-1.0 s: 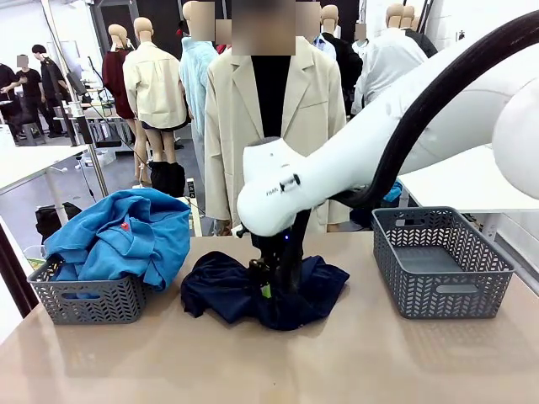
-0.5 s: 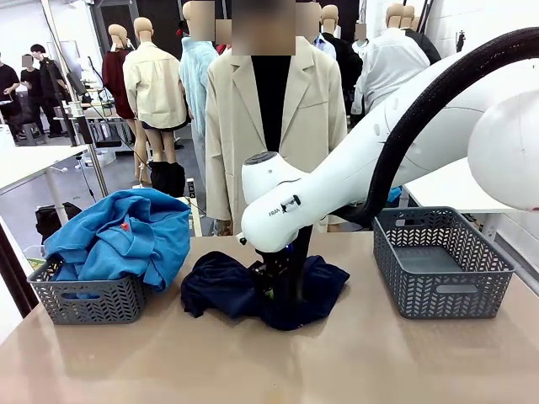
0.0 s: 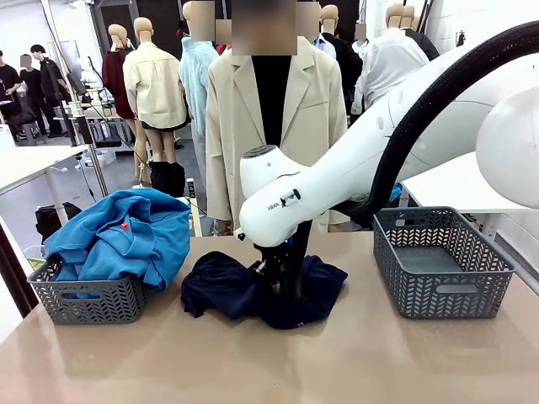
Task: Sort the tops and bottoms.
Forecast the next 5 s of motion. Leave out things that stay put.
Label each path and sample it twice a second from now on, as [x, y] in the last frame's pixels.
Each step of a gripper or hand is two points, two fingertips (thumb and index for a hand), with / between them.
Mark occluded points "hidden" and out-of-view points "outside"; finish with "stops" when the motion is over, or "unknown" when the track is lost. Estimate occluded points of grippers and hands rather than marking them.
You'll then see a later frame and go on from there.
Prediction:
navy blue garment: [264, 290] [264, 288] [265, 282] [271, 228] [277, 174] [281, 130] [273, 127] [266, 124] [273, 120] [303, 115] [333, 110]
human hand on the left: [230, 236]/[226, 245] [231, 236]/[227, 245] [232, 236]/[227, 245] [231, 236]/[227, 245] [231, 236]/[227, 245] [229, 236]/[225, 245] [223, 236]/[219, 245] [217, 236]/[213, 244] [217, 236]/[212, 244] [225, 235]/[221, 244] [234, 235]/[230, 244]
human hand on the right: [330, 237]/[334, 247] [331, 237]/[335, 247] [331, 237]/[335, 247] [330, 237]/[335, 247] [330, 237]/[334, 247] [334, 231]/[339, 240] [357, 201]/[366, 208] [381, 170]/[394, 176] [397, 152]/[411, 158] [400, 154]/[413, 160] [404, 156]/[416, 163]
robot's right gripper: [289, 282]/[276, 292] [286, 286]/[284, 287] [291, 259]/[289, 261] [297, 151]/[296, 152] [284, 63]/[281, 64] [267, 23]/[263, 24] [267, 19]/[263, 20] [267, 19]/[264, 20] [267, 19]/[264, 20] [267, 19]/[264, 20] outside/[313, 0]

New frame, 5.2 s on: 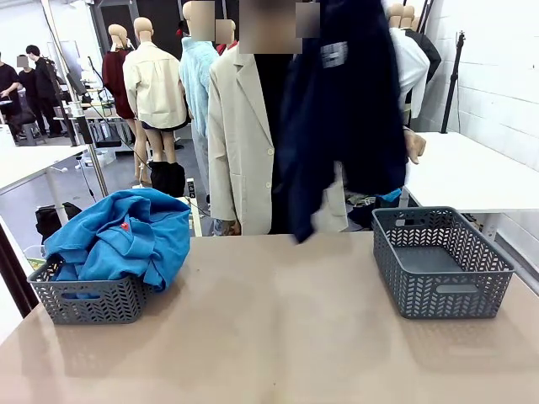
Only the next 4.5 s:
navy blue garment: [344, 108] [427, 120] [435, 164] [453, 189] [445, 214] [420, 232] [417, 245] [420, 250] [422, 255] [424, 259]
robot's right gripper: outside [441, 13]/[437, 13] [451, 90]/[448, 90] [484, 106]/[481, 105] [444, 141]/[441, 140] [415, 176]/[412, 175] [421, 203]/[416, 202] [447, 184]/[412, 177] [446, 138]/[398, 134] [451, 138]/[403, 134]

